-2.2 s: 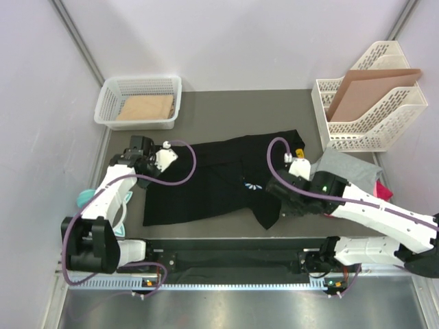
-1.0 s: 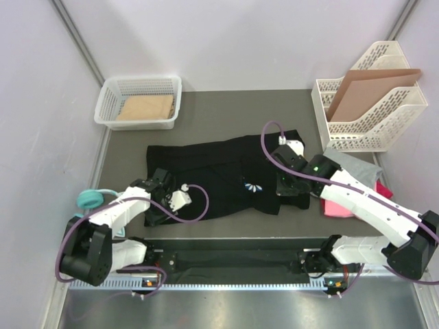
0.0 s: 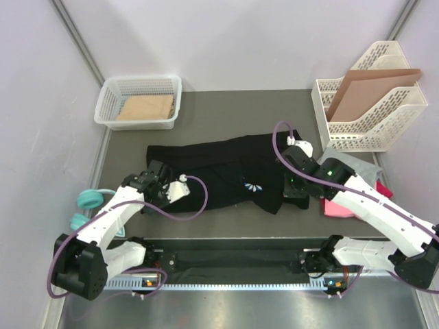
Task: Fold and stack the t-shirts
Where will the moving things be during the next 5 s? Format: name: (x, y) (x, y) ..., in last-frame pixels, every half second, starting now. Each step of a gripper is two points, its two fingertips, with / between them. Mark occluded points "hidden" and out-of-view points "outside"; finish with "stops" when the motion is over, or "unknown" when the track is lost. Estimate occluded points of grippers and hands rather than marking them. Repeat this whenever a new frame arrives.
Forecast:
robot's left gripper: (150, 208)/(150, 209) (153, 174)/(153, 175) (156, 165)/(157, 165) (145, 141)/(156, 156) (147, 146)/(162, 164) (153, 159)/(167, 175) (152, 158)/(167, 173) (151, 159)/(166, 174) (147, 164)/(162, 180) (143, 168)/(158, 184) (148, 162)/(165, 177)
robot's right gripper: (288, 190)/(288, 190) (293, 177)/(293, 177) (293, 166)/(293, 166) (285, 154)/(285, 154) (281, 135)/(290, 136) (272, 164)/(283, 164) (262, 174)/(270, 174) (262, 175)/(264, 175) (262, 161)/(265, 161) (259, 152)/(273, 150) (264, 168)/(271, 166)

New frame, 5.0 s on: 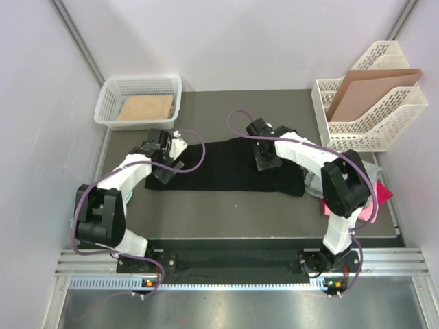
robot's left gripper: (149, 163)/(165, 178) (148, 171)/(163, 186) (147, 170)/(162, 186) (144, 170)/(159, 185) (142, 170)/(158, 185) (127, 175)/(146, 187) (138, 164)/(157, 171) (136, 171)/(155, 173) (139, 169)/(156, 171) (147, 167)/(162, 171) (148, 168)/(152, 169)
robot's right gripper: (264, 170)/(271, 168) (264, 173)/(269, 172) (263, 161)/(264, 161) (255, 152)/(260, 151) (269, 141)/(288, 138) (265, 157)/(285, 156) (261, 164)/(279, 165) (263, 167)/(281, 167) (263, 163)/(278, 164) stops

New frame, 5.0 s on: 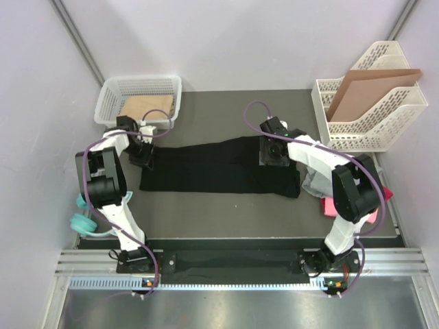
black t-shirt with daisy print: (224, 167) (218, 168) (206, 167) (219, 167) (228, 167) stops
robot's left gripper: (147, 168)/(153, 169) (143, 171)/(144, 171) (135, 156)/(135, 156) (175, 153)/(175, 153) (200, 154)/(201, 154) (210, 161)/(226, 169) (191, 141)/(209, 145) (205, 181)/(220, 189) (216, 191)/(228, 201) (188, 151)/(204, 159) (172, 169)/(189, 169)
robot's right gripper: (264, 164)/(277, 165) (266, 163)/(277, 163) (268, 165)/(278, 166) (269, 166)/(279, 166) (270, 168)/(280, 168) (271, 168)/(281, 168) (271, 168)/(281, 169) (253, 150)/(263, 152) (255, 147)/(264, 150) (250, 147)/(260, 151) (210, 166)/(219, 169)

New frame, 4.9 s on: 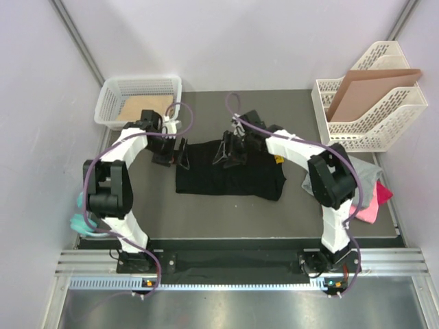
black t-shirt with daisy print: (231, 167) (231, 167) (231, 167) (231, 167) (231, 167) (227, 168) (205, 170) (202, 169) (212, 171) (219, 171) (221, 171)
robot's left gripper: (171, 165)/(188, 167) (173, 169)/(190, 169) (173, 170)/(190, 171) (176, 171)/(192, 171) (187, 167)/(189, 167) (183, 168)/(183, 168) (160, 167)/(160, 167) (170, 147)/(170, 147) (211, 157)/(211, 157) (233, 166)/(234, 166) (238, 162)/(255, 173)
robot's right gripper: (214, 162)/(223, 166) (211, 175)/(219, 179) (209, 136)/(216, 140) (214, 148)/(220, 154) (216, 150)/(222, 155) (216, 150)/(222, 155) (221, 131)/(230, 136) (241, 145)/(250, 149) (247, 158)/(256, 161) (252, 165)/(261, 168) (255, 171)/(264, 173)

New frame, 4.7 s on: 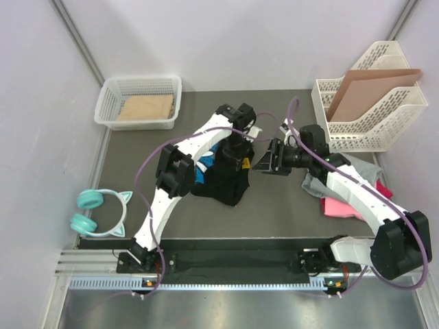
robot's left gripper: (234, 167)/(239, 170) (239, 159)/(256, 169) (144, 116)/(163, 113) (156, 150)/(174, 147) (156, 146)/(174, 144) (153, 144)/(172, 143) (149, 147)/(169, 147) (148, 147)/(168, 148) (148, 149)/(168, 150) stops
robot's right gripper: (253, 168)/(262, 170) (256, 173)/(264, 174) (224, 166)/(233, 169) (202, 174)/(211, 177) (215, 191)/(224, 195) (203, 145)/(210, 150) (217, 154)/(223, 161) (227, 158)/(233, 165) (226, 168)/(234, 173) (220, 190)/(228, 195) (254, 164)/(264, 171)

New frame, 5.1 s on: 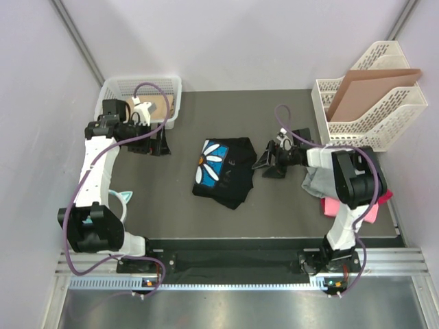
black t-shirt with daisy print: (224, 172) (217, 173) (206, 177) (200, 178) (200, 178) (198, 178) (218, 173) (248, 166) (280, 162) (321, 169) (344, 171)
robot's left gripper: (151, 150)/(171, 153) (151, 151)/(170, 154) (155, 150)/(174, 155) (176, 173)/(193, 180) (176, 176)/(194, 183) (177, 176)/(194, 183) (176, 177)/(194, 185) (156, 158)/(176, 164) (141, 155)/(162, 162) (141, 158)/(163, 165) (140, 159)/(161, 167)
robot's right gripper: (253, 168)/(262, 175) (237, 163)/(246, 168) (218, 172)/(226, 176) (219, 172)/(227, 176) (220, 172)/(228, 177) (207, 171)/(215, 176) (205, 178)/(206, 179) (222, 177)/(223, 178) (288, 153)/(289, 154) (326, 157)/(327, 159) (353, 164)/(354, 166)

